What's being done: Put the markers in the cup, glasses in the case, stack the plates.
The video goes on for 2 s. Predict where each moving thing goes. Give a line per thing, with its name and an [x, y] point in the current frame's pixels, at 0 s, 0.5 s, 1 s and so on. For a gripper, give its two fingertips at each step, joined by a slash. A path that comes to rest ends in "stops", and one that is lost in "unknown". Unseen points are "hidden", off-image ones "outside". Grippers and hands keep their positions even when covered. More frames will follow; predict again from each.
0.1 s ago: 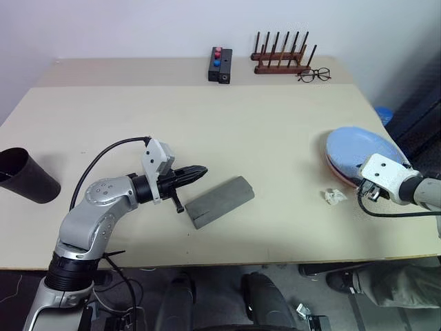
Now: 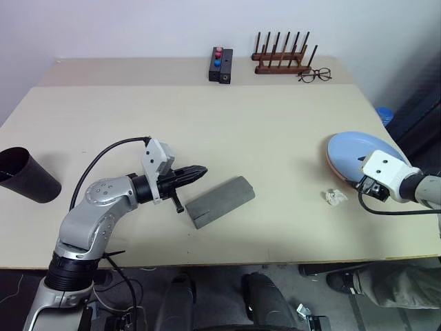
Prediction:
crumpled white tissue: [335, 197] [334, 197] [333, 197] [341, 184] [350, 168]
left gripper: [207, 168]/[207, 170] [216, 175]/[216, 178] [224, 183]/[224, 185] [221, 185]/[221, 187] [215, 183]/[214, 185]
right gripper: [358, 159]/[346, 181] [349, 177]/[342, 191] [340, 195]/[338, 200] [345, 181]/[342, 184] [350, 163]/[348, 165]

